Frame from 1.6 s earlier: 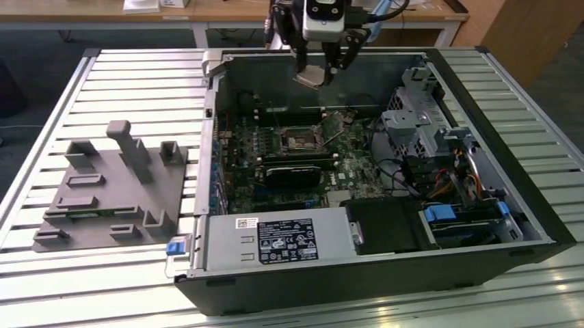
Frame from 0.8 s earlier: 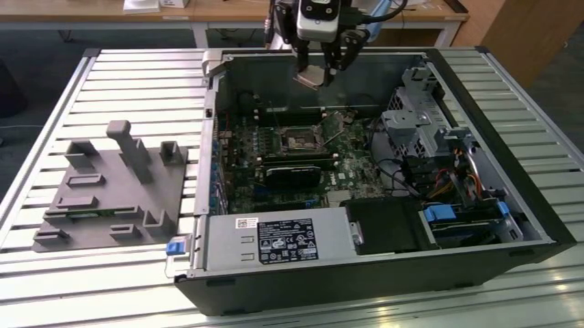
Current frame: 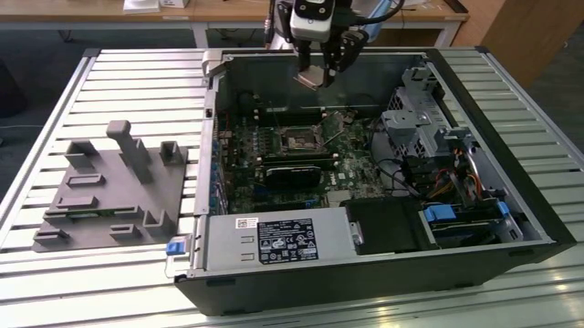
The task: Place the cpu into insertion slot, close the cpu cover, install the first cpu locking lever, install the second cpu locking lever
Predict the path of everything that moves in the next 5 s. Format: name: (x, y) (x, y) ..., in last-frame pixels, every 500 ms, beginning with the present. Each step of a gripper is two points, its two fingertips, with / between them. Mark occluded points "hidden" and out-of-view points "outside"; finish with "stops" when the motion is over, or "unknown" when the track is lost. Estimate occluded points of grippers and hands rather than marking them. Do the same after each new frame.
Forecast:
gripper: (325, 93)/(304, 80) (325, 93)/(306, 80) (325, 94)/(307, 80) (325, 95)/(307, 80) (325, 95)/(308, 80) (324, 95)/(309, 80) (324, 96)/(310, 80) (324, 97)/(310, 81) (323, 99)/(312, 82) (322, 102)/(313, 84) (321, 104)/(314, 87)

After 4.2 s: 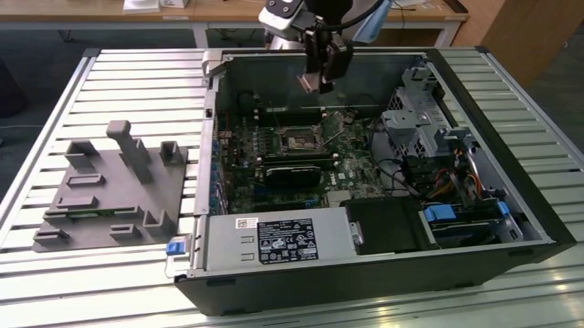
silver square CPU: (314, 82) (314, 85) (314, 88) (314, 91) (313, 95) (313, 98) (312, 101) (312, 103) (311, 106) (311, 109) (310, 111)
gripper: (323, 100)/(312, 83) (322, 103)/(314, 85) (321, 105)/(315, 88) (320, 109)/(314, 91) (319, 113)/(314, 95) (318, 116)/(313, 98) (318, 118)/(313, 101) (317, 120)/(313, 103) (317, 122)/(312, 105) (316, 125)/(311, 108) (315, 129)/(311, 111)

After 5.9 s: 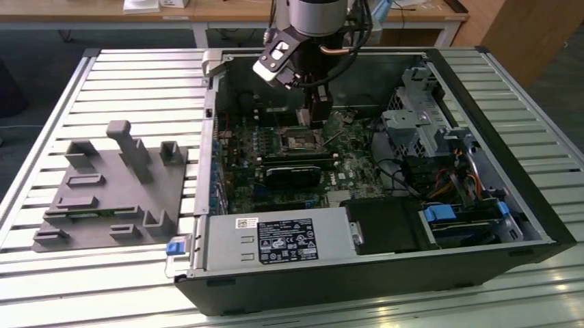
silver square CPU: (309, 117) (308, 119) (307, 121) (306, 123) (305, 126) (305, 128) (303, 131) (303, 133) stops
gripper: (314, 134)/(310, 116) (314, 136)/(310, 119) (313, 138)/(309, 120) (311, 140)/(307, 123) (309, 141)/(305, 124) (308, 144)/(303, 127) (306, 146)/(302, 129) (305, 147)/(302, 130) stops

